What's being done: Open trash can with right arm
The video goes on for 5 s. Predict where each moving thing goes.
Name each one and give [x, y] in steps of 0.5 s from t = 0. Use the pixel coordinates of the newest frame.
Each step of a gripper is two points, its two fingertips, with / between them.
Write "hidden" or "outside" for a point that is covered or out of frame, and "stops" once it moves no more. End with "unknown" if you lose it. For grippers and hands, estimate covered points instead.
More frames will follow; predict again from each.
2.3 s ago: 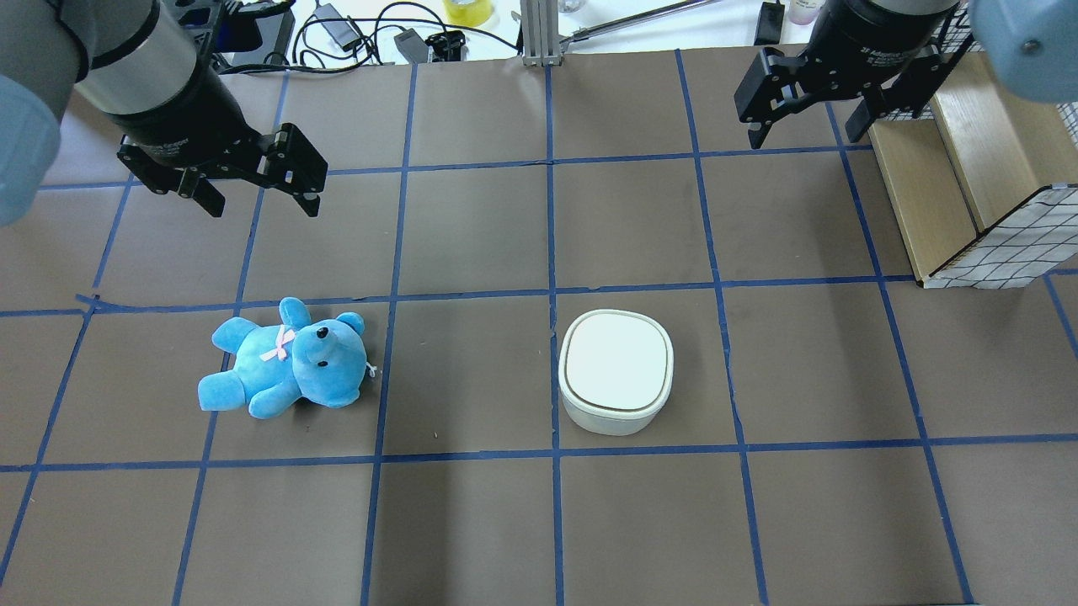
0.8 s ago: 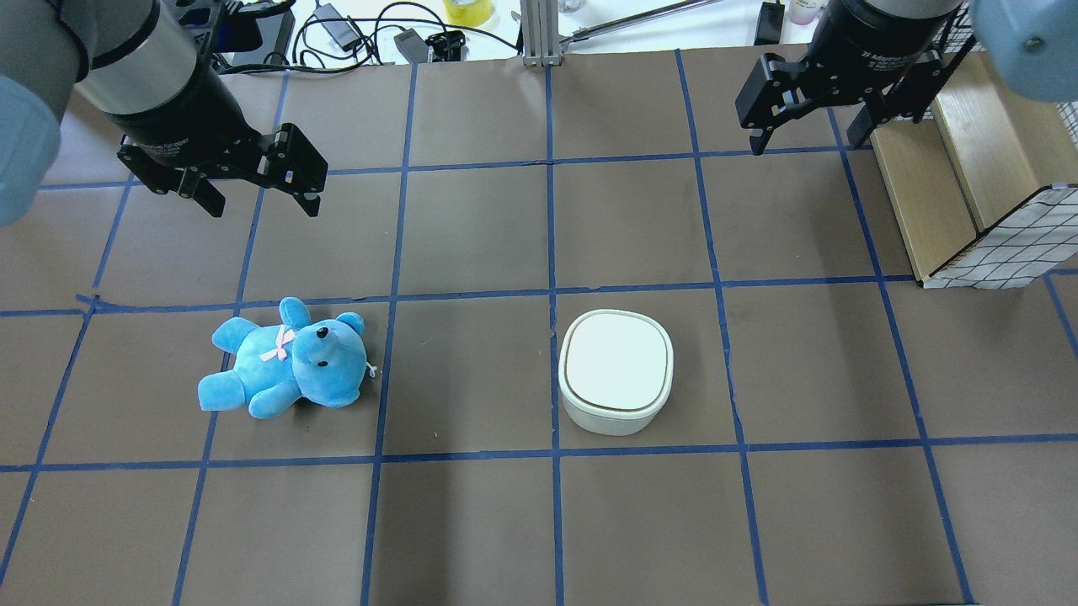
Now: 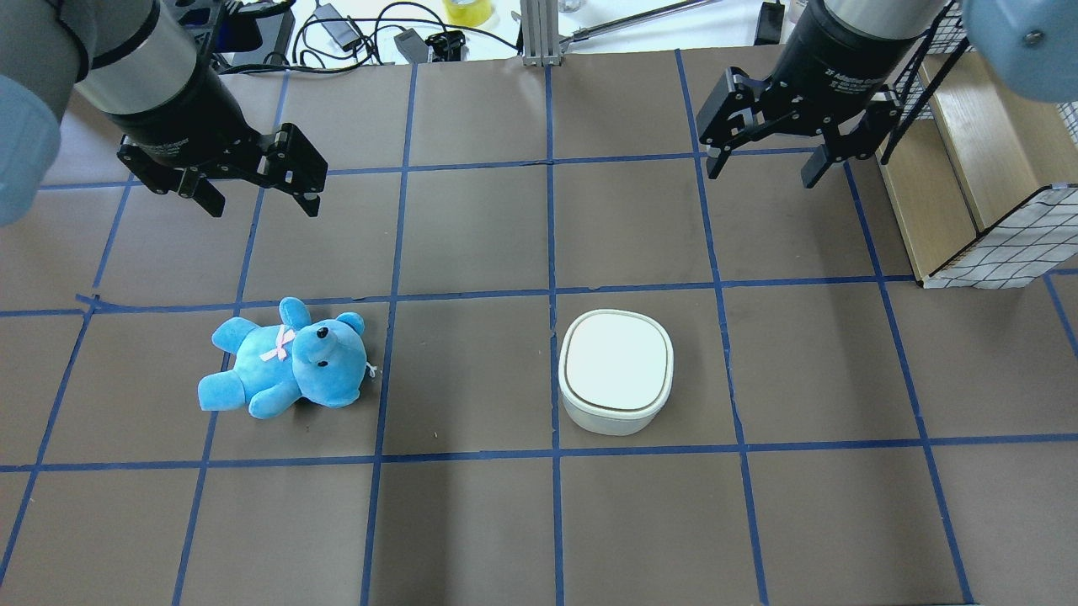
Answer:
white trash can lid: [617, 360] [617, 360] [617, 360] [617, 360] [617, 360] [617, 360] [617, 362] [618, 359] [610, 354] [595, 346] [595, 345]
robot's right gripper: [713, 171]/[801, 180] [614, 218]/[699, 240] [604, 267]/[675, 279] [627, 320]/[630, 320] [624, 343]/[624, 343] [642, 362]/[642, 362] [646, 370]/[646, 370] [648, 370]/[648, 370] [653, 341]/[653, 341] [675, 271]/[679, 271] [701, 200]/[784, 194]

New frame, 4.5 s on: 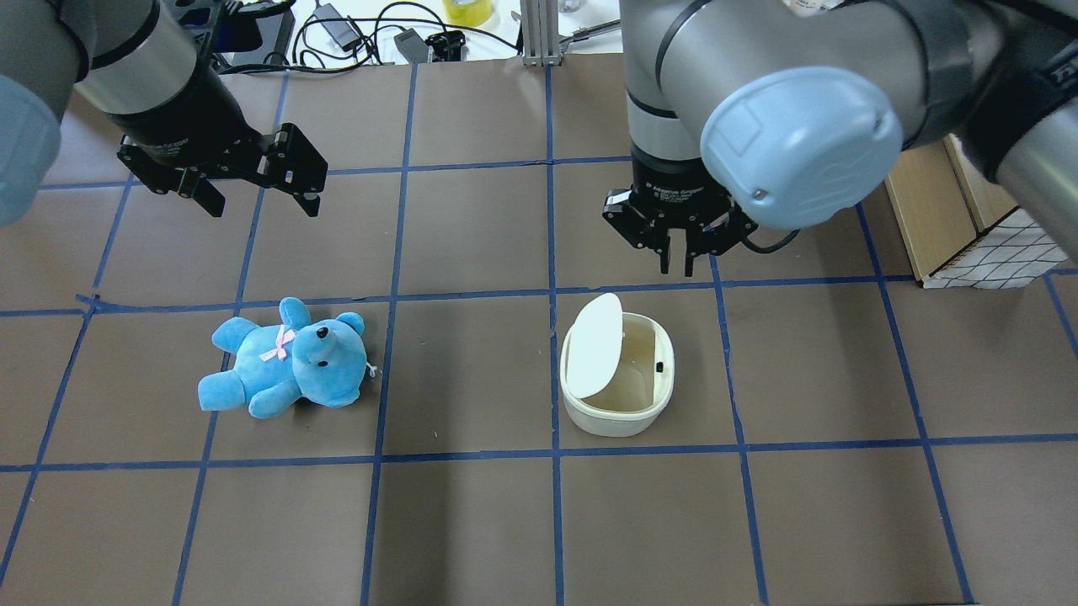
robot's right gripper: [677, 266]/[685, 266] [702, 196]/[789, 189] [730, 156]/[819, 139] [770, 141]/[859, 127] [795, 152]/[891, 140] [791, 150]/[887, 138] [781, 154]/[875, 143] [786, 148]/[880, 138] [787, 149]/[880, 139] [782, 155]/[873, 145] [790, 150]/[883, 138]

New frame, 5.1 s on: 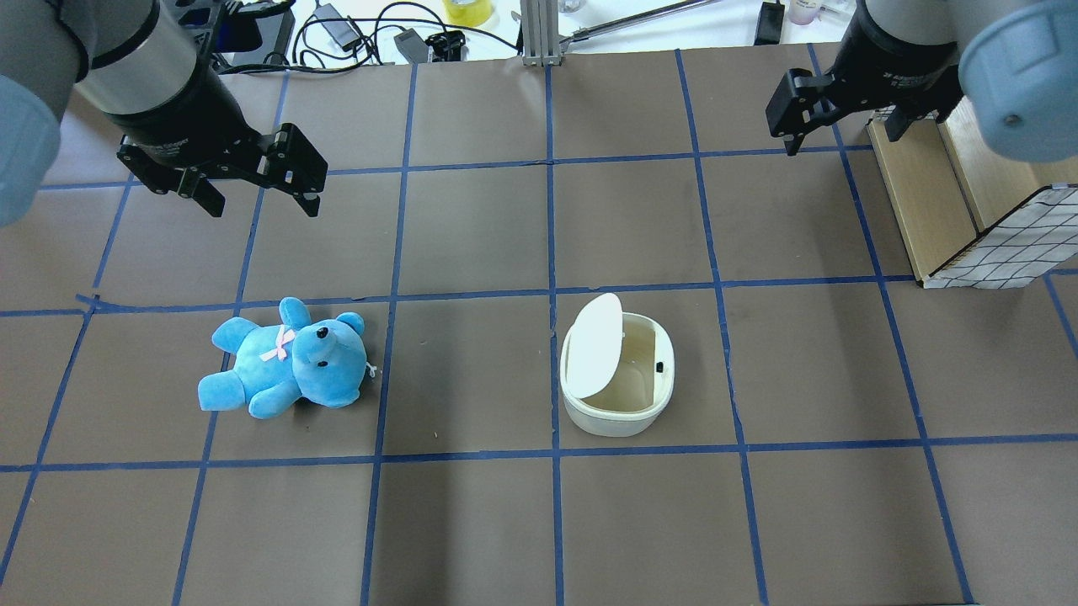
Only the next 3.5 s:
robot's right gripper: [794, 145]/[888, 133] [810, 134]/[909, 118] [802, 140]/[899, 126] [764, 142]/[856, 136] [758, 143]/[848, 138] [770, 153]/[862, 146] [760, 156]/[851, 152] [762, 157]/[853, 152]

